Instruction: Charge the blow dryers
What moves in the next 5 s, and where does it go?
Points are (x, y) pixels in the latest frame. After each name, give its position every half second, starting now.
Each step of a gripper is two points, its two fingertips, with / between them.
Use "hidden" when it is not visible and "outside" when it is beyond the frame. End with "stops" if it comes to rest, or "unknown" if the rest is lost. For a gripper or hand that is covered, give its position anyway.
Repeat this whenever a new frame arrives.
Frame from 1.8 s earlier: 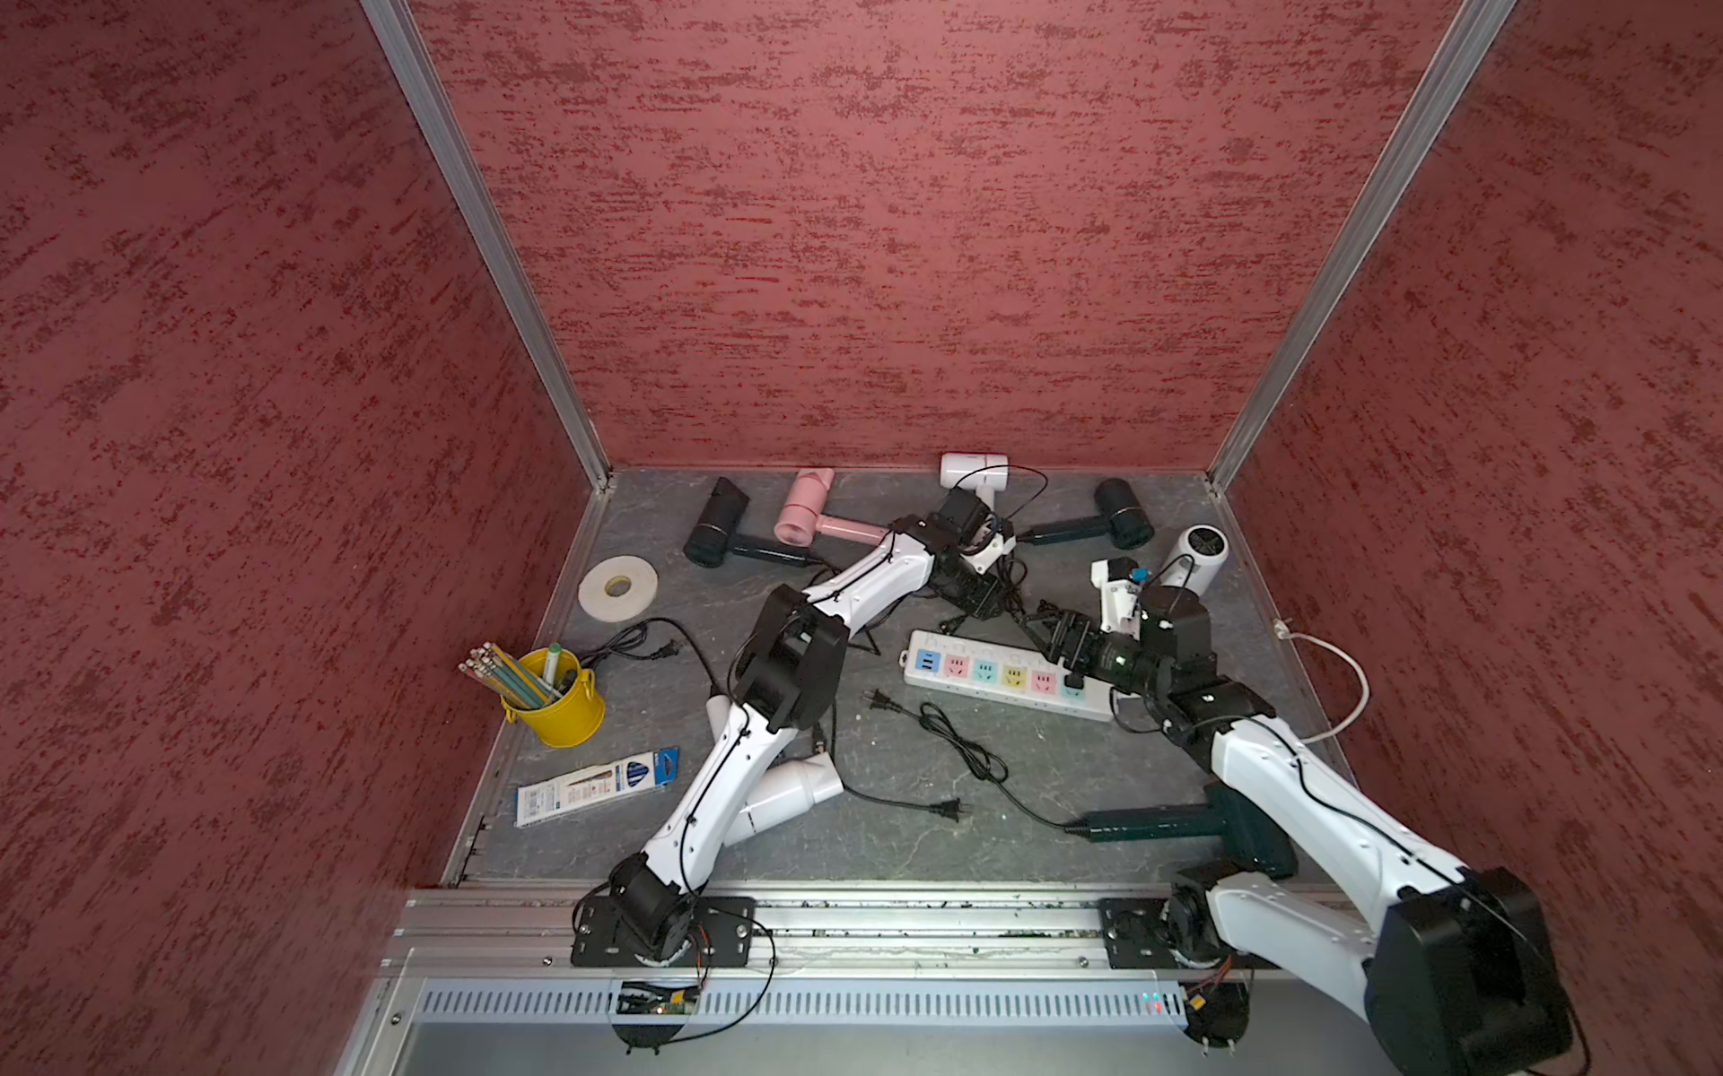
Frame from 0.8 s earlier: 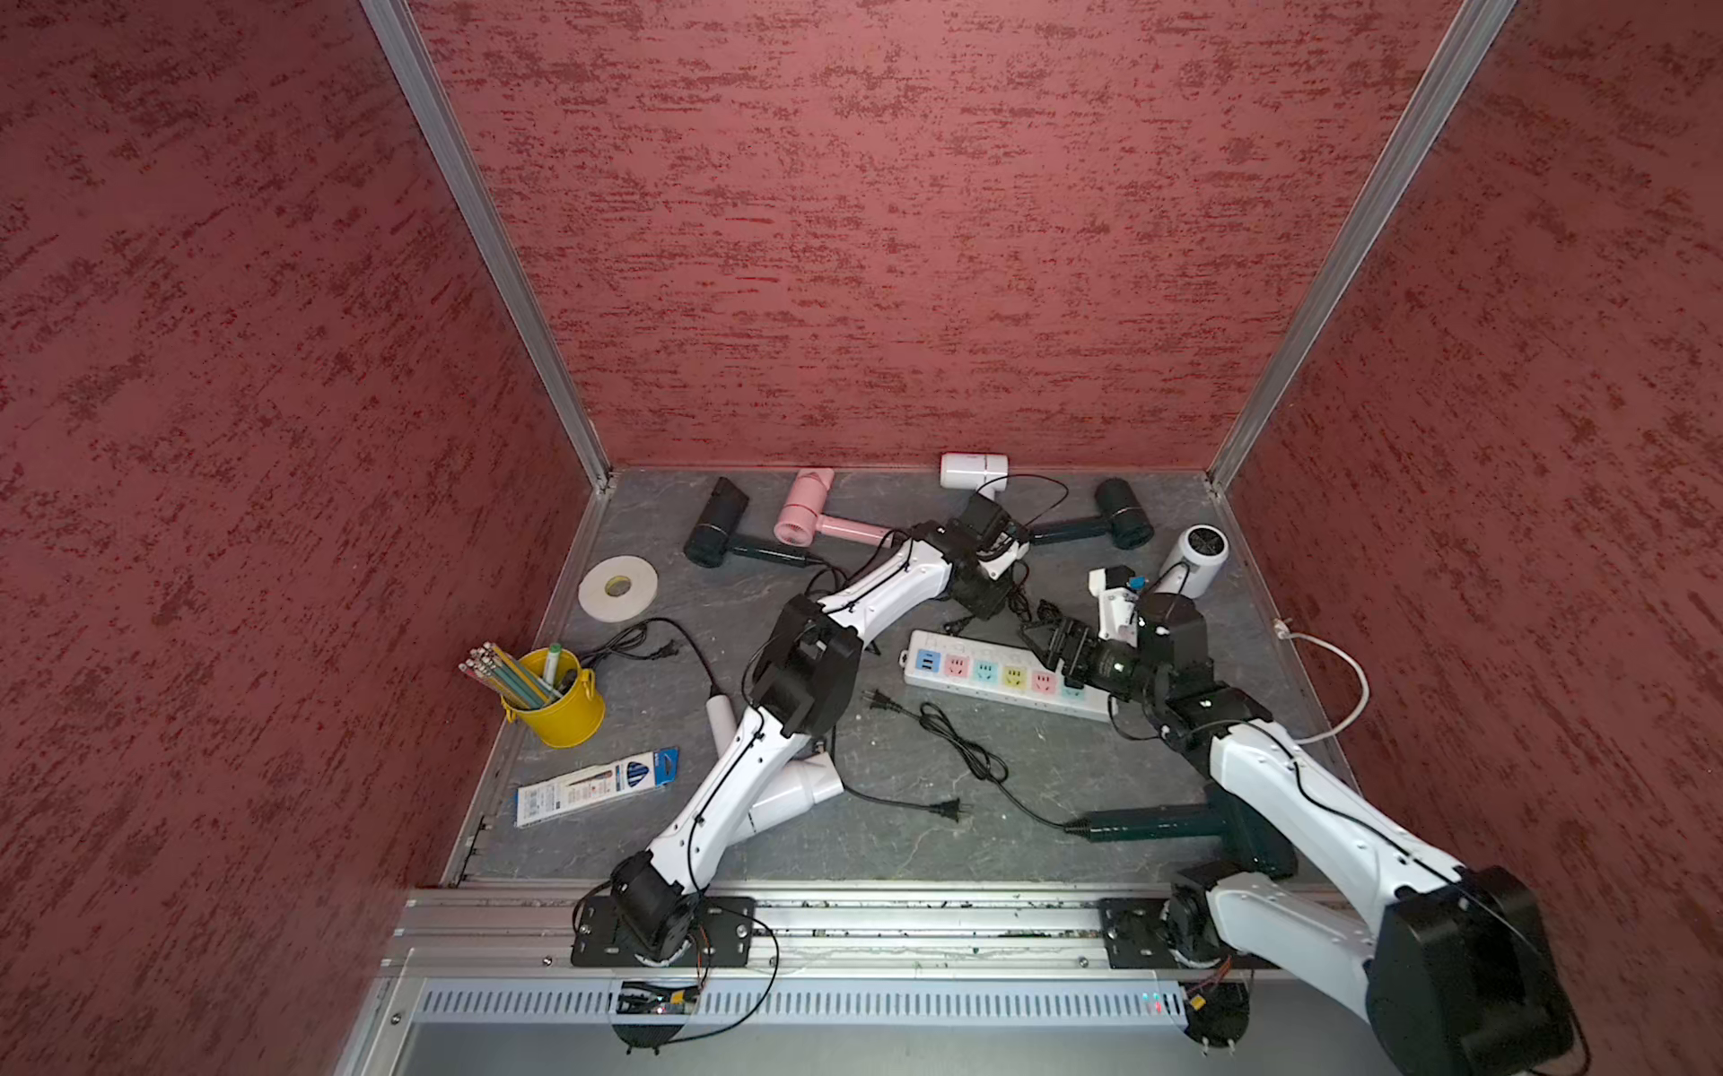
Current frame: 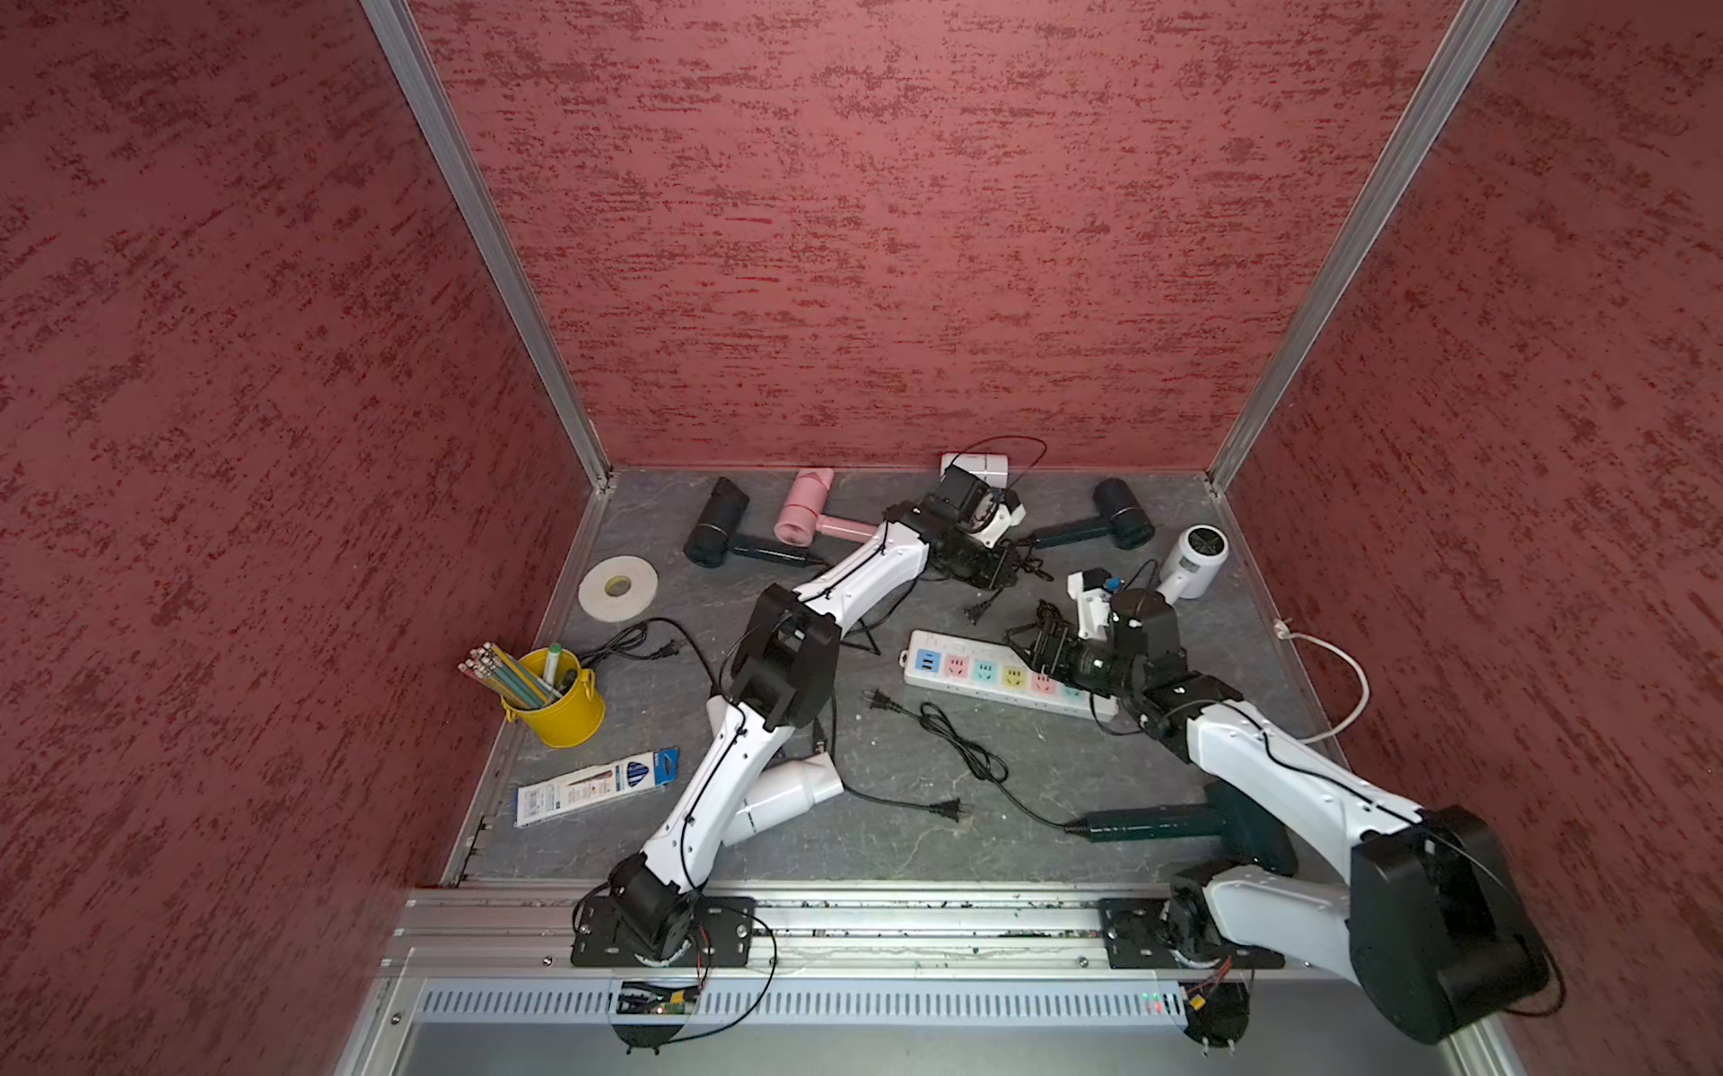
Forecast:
black plug of small green dryer: (977, 608) (993, 570) (996, 586) (994, 586) (993, 586) (992, 588) (989, 589) (986, 591) stops
robot's left gripper: (1013, 578)/(1015, 579) (1026, 533)/(1028, 533) (1025, 543)/(1027, 543) (1022, 539)/(1023, 539) (1021, 546)/(1023, 546) (981, 555)/(1015, 547) (964, 605)/(988, 598) (986, 609)/(996, 605) (1006, 603)/(1009, 602) stops
robot's right gripper: (1006, 634)/(1029, 645) (1003, 584)/(1019, 594) (1009, 564)/(1024, 573) (996, 574)/(1009, 582) (994, 581)/(999, 584) (1003, 580)/(1006, 582) stops

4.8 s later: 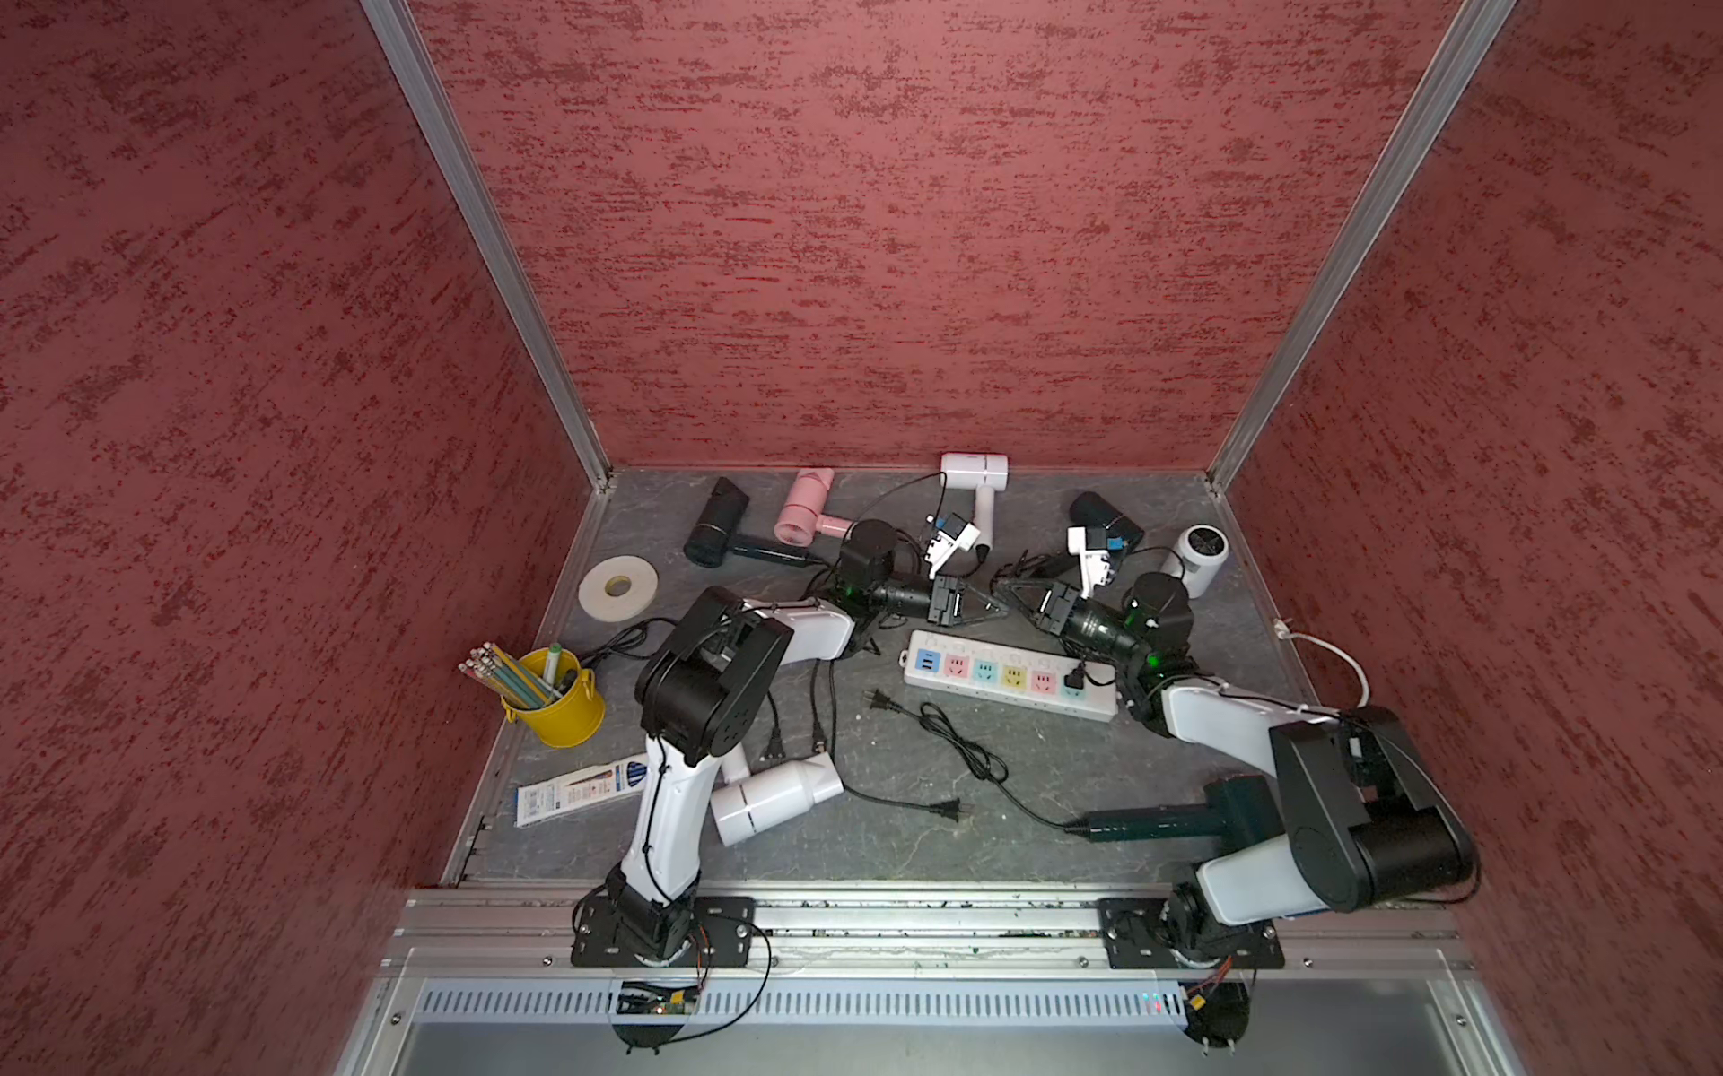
black plug of small green dryer: (985, 597) (981, 611) (986, 625) (991, 627) (1006, 622) (1027, 632) (1037, 648) (1037, 660) stops
robot's left gripper: (1006, 612)/(1007, 612) (1007, 614)/(1010, 616) (1010, 620)/(1013, 624) (1011, 624)/(1015, 628) (1006, 620)/(1021, 636) (912, 584)/(960, 597) (854, 626)/(903, 626) (855, 612)/(904, 614) stops
robot's right gripper: (1003, 579)/(1007, 581) (1005, 565)/(1023, 579) (1013, 587)/(1026, 598) (1011, 599)/(1022, 608) (1016, 600)/(1019, 603) (1032, 619)/(1037, 621) (1036, 636)/(1043, 638) (1048, 653)/(1055, 655) stops

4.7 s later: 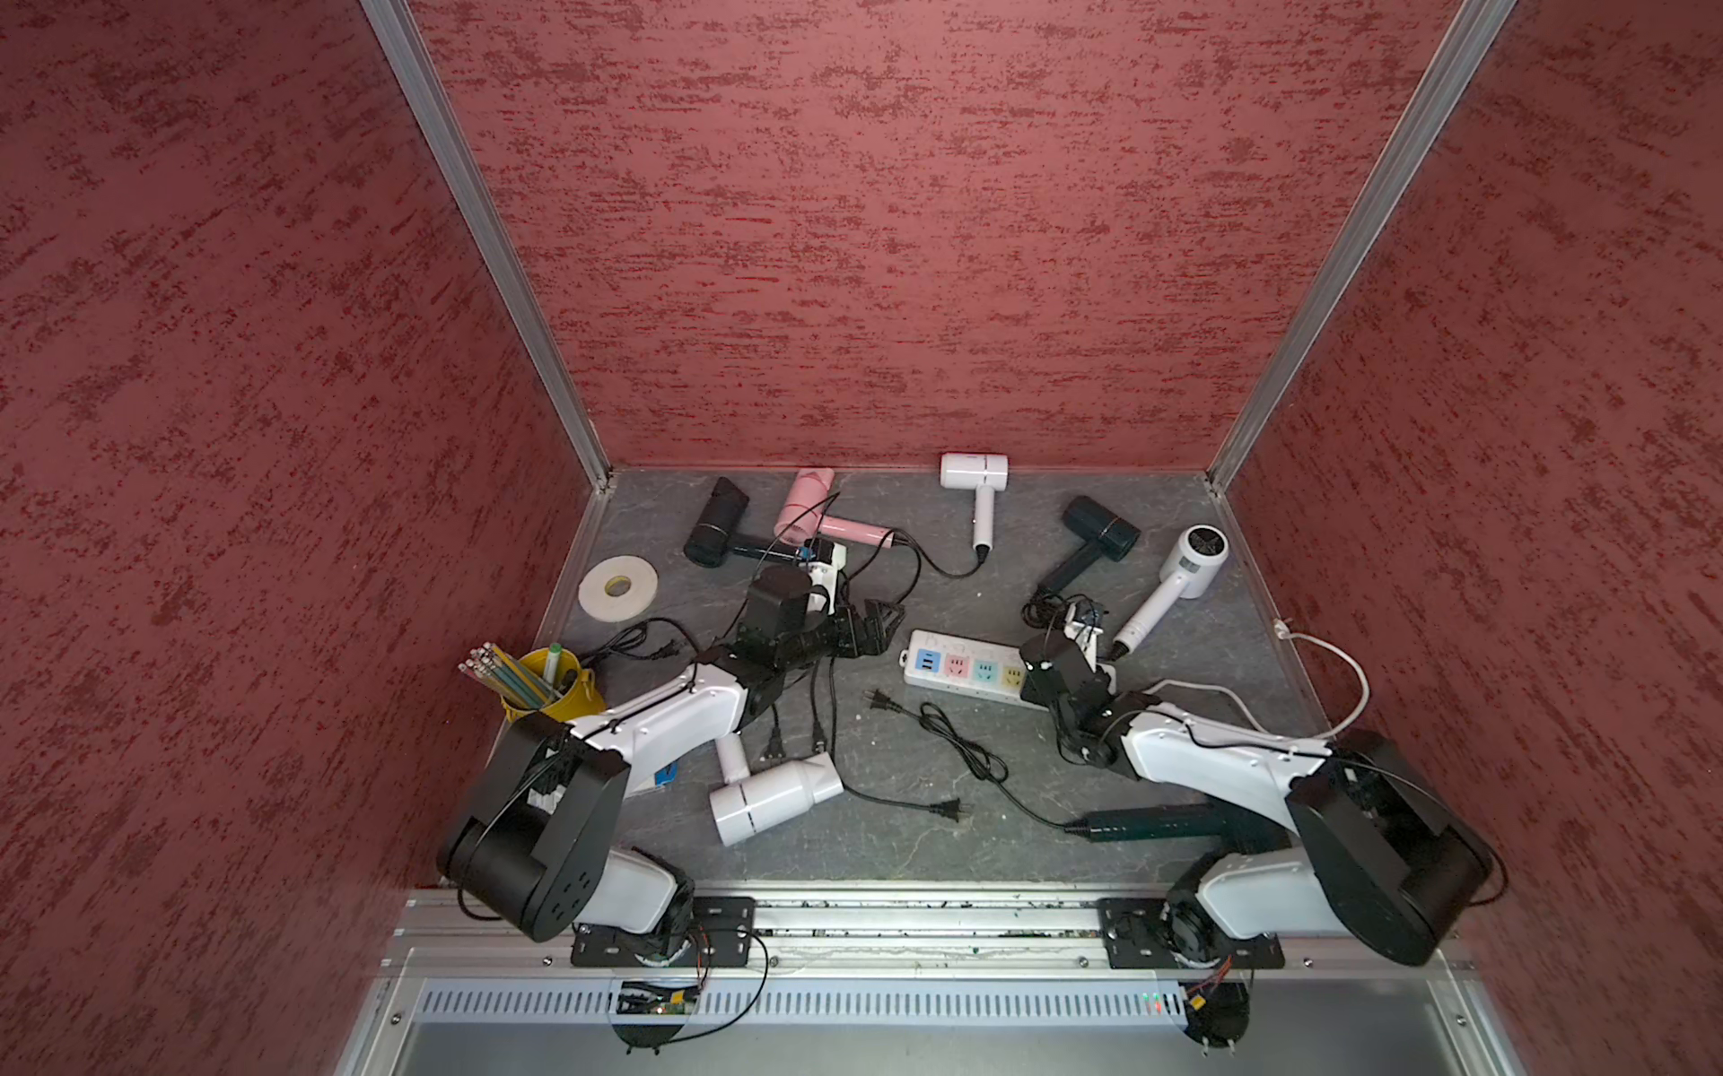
white power strip: (1010, 675) (1010, 675) (1003, 677) (991, 684) (984, 690) (980, 699) (986, 693) (993, 686) stops
robot's right gripper: (1048, 660)/(1055, 662) (1044, 659)/(1050, 660) (1042, 664)/(1049, 666) (1027, 674)/(1033, 676) (1019, 685)/(1026, 687) (1017, 696)/(1024, 698) (1020, 693)/(1027, 694) (1038, 673)/(1045, 676) (1034, 665)/(1044, 667) (1022, 652)/(1058, 658) (996, 638)/(1058, 643)

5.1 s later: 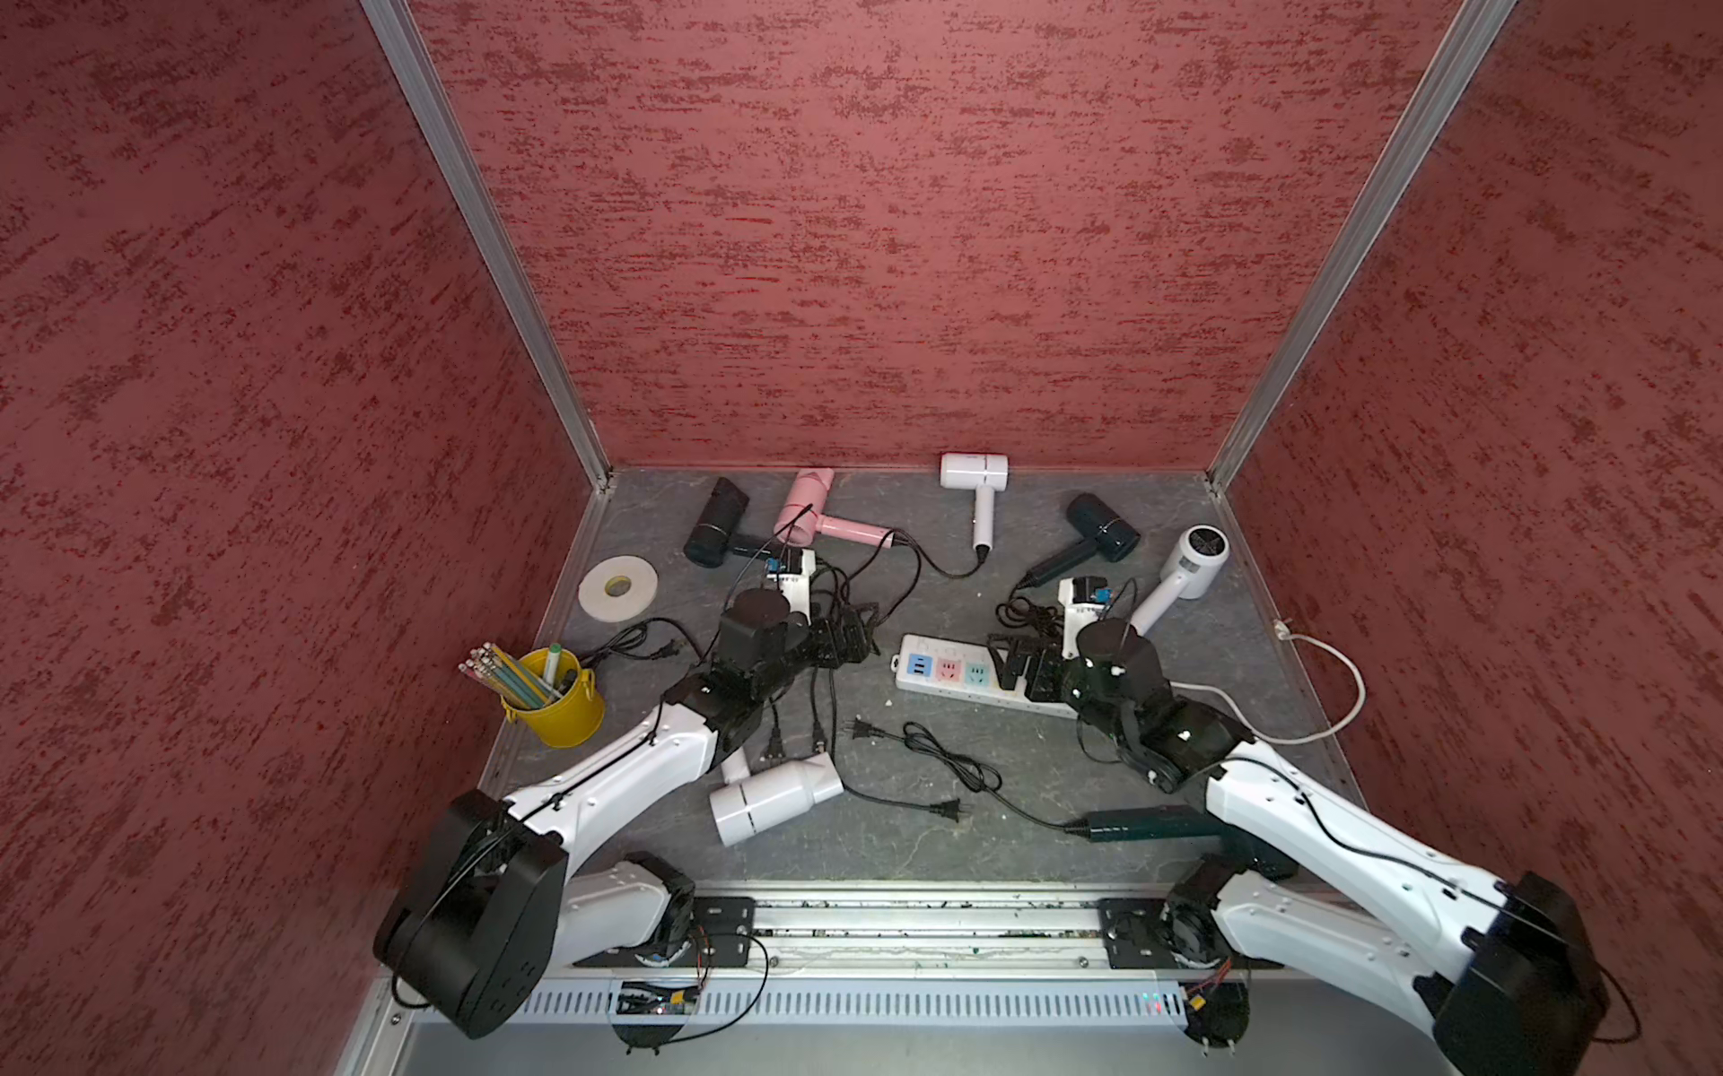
robot's left gripper: (821, 606)/(877, 608) (791, 611)/(844, 599) (775, 617)/(820, 594) (768, 621)/(810, 593) (766, 623)/(808, 595) (766, 622)/(807, 594) (772, 618)/(818, 596) (817, 605)/(875, 605) (818, 623)/(869, 616) (833, 620)/(878, 614) (851, 618)/(859, 617)
robot's right gripper: (993, 638)/(1053, 642) (973, 619)/(1030, 630) (907, 605)/(947, 606) (861, 627)/(888, 621) (850, 652)/(873, 642) (876, 637)/(878, 636) (897, 620)/(899, 620) (893, 608)/(895, 608) (893, 615)/(895, 615) stops

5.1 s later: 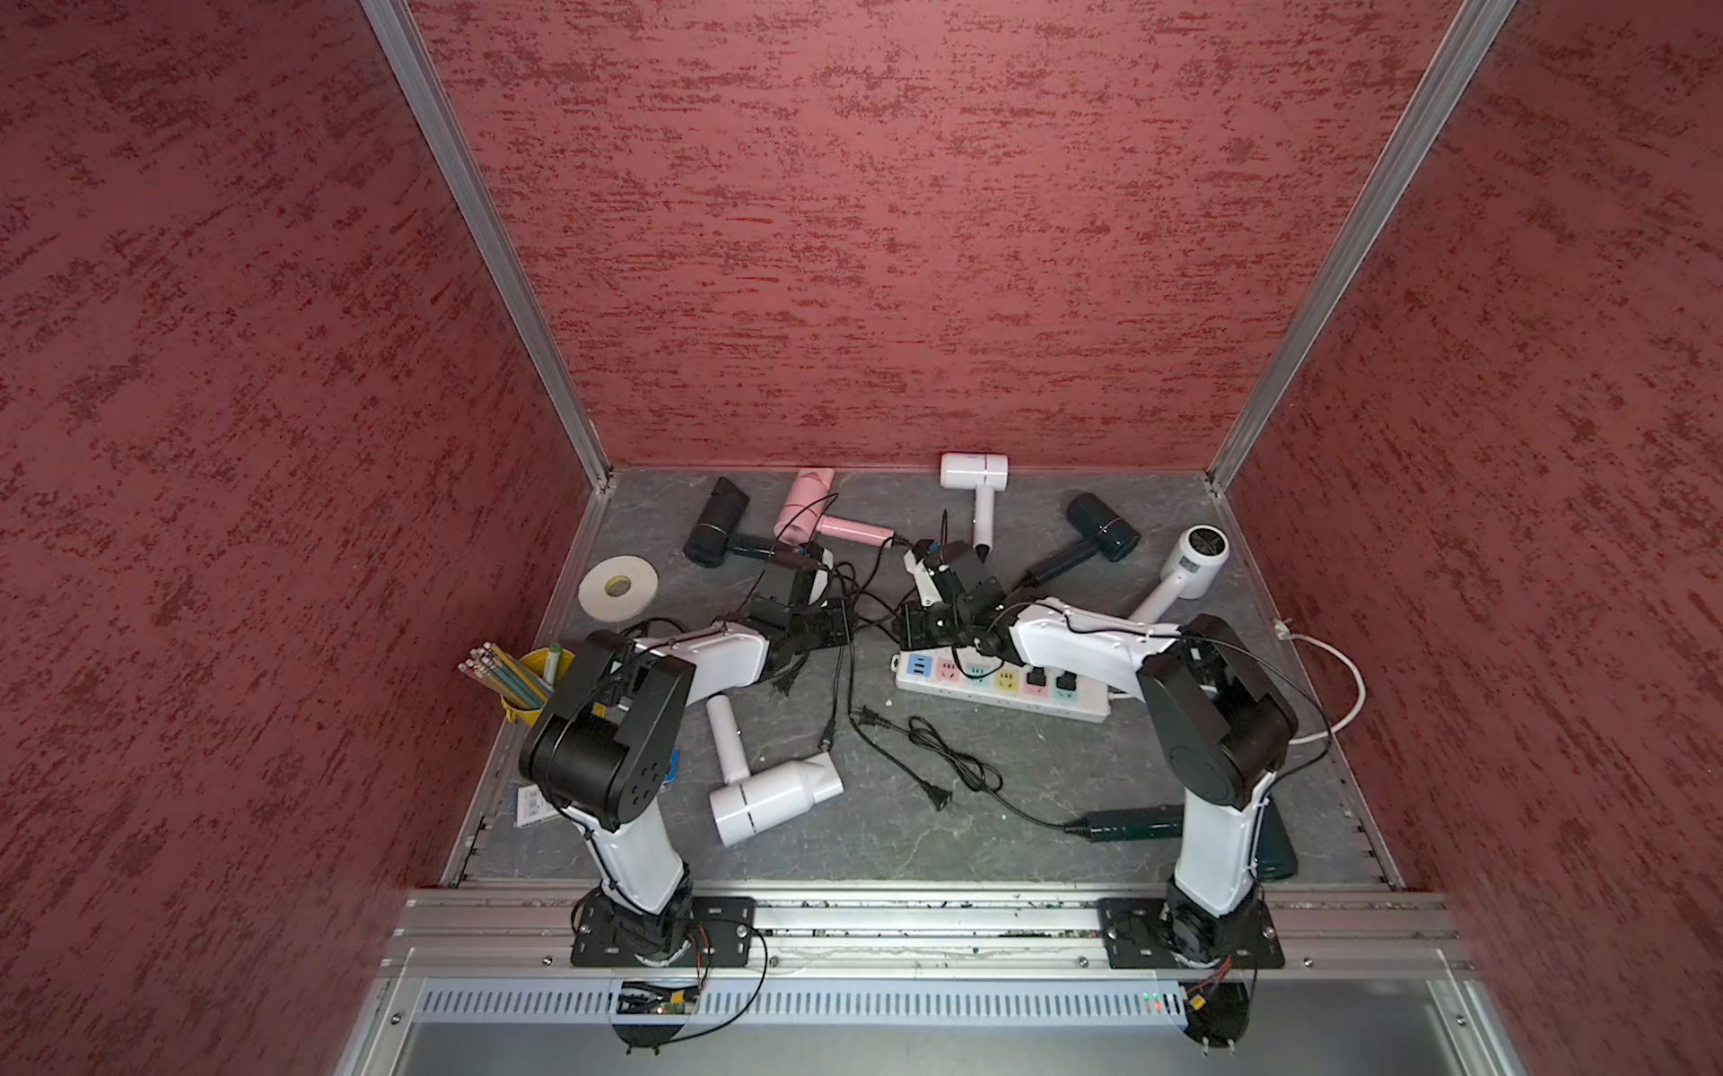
robot's left gripper: (850, 618)/(857, 617) (830, 619)/(833, 618) (823, 618)/(825, 617) (820, 620)/(822, 619) (810, 622)/(829, 616) (786, 621)/(837, 606) stops
robot's right gripper: (900, 623)/(901, 623) (932, 592)/(933, 592) (962, 564)/(964, 564) (976, 550)/(978, 550) (968, 540)/(999, 544) (926, 545)/(953, 545) (906, 604)/(919, 602) stops

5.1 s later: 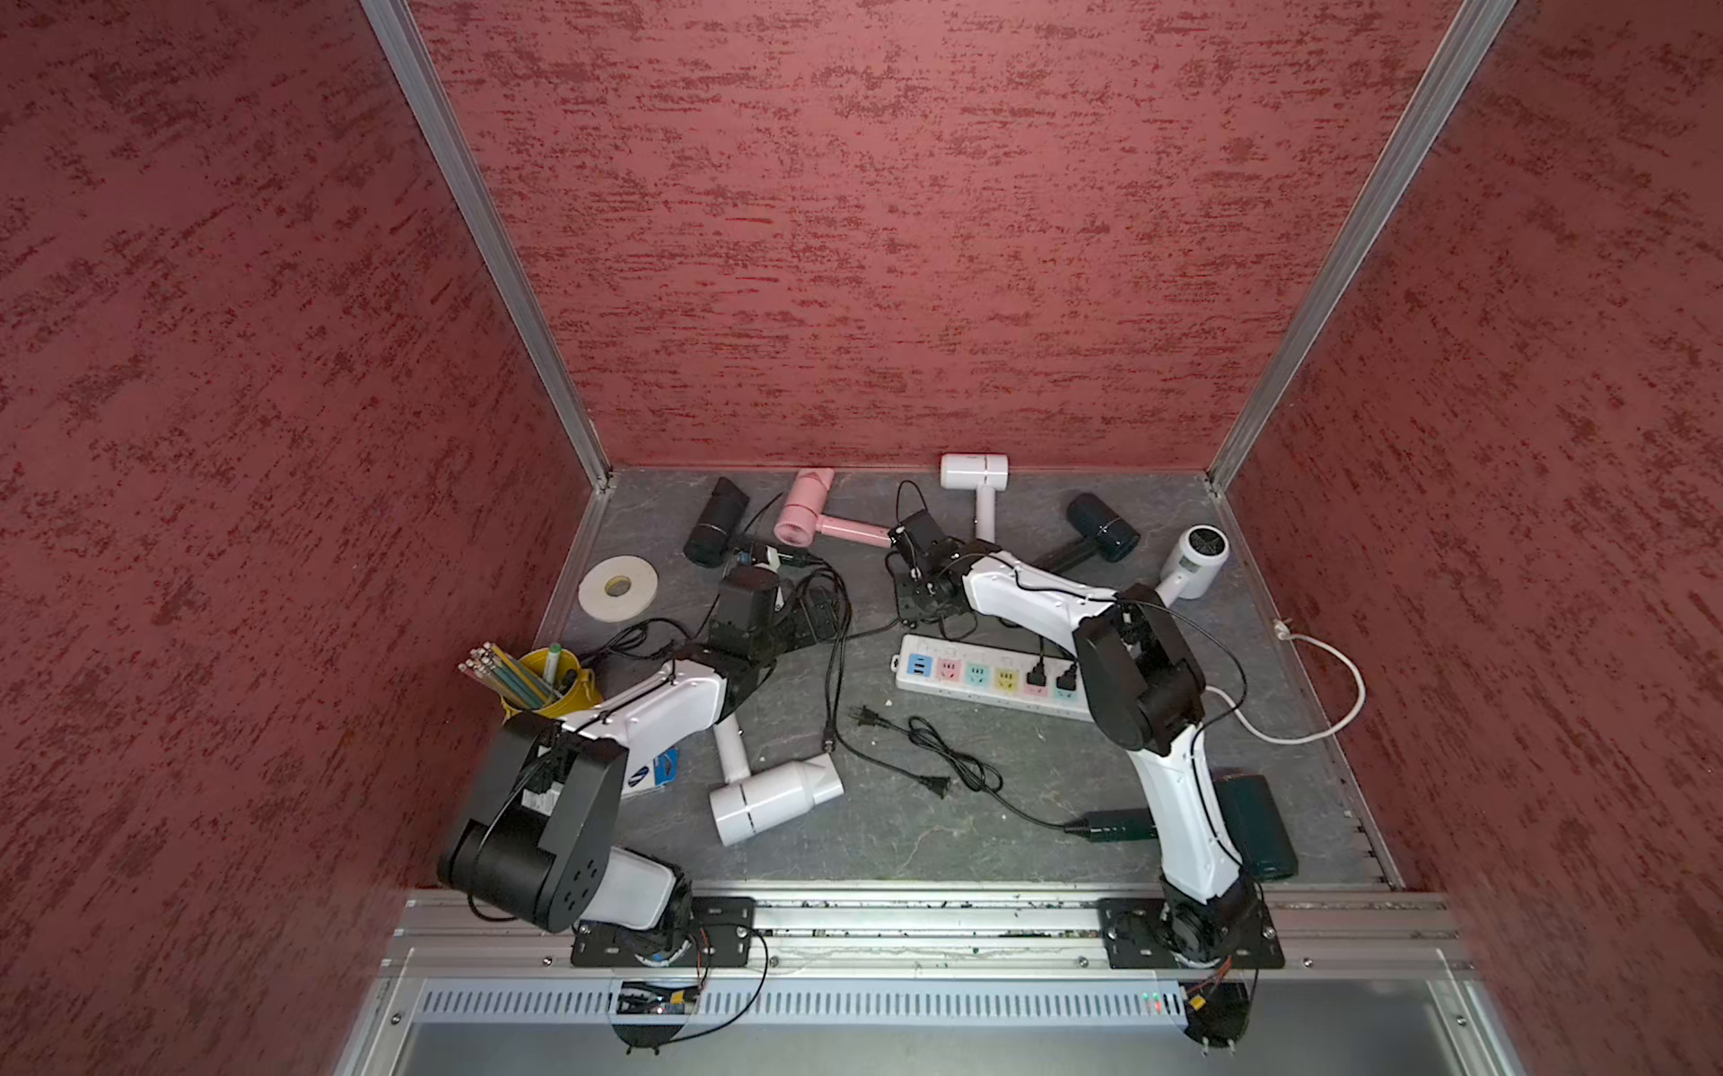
robot's left gripper: (783, 615)/(836, 599) (783, 615)/(836, 599) (782, 614)/(836, 598) (786, 613)/(839, 598) (830, 613)/(883, 611) (884, 618)/(929, 628) (910, 627)/(945, 638) (910, 631)/(944, 640) (918, 632)/(933, 636) stops
robot's right gripper: (914, 599)/(930, 597) (915, 604)/(928, 603) (920, 601)/(924, 601) (933, 561)/(936, 562) (956, 560)/(959, 560) (956, 580)/(958, 580) (947, 568)/(949, 568) (932, 580)/(934, 581) (928, 584)/(930, 585) (920, 594)/(922, 595) (916, 598)/(920, 600)

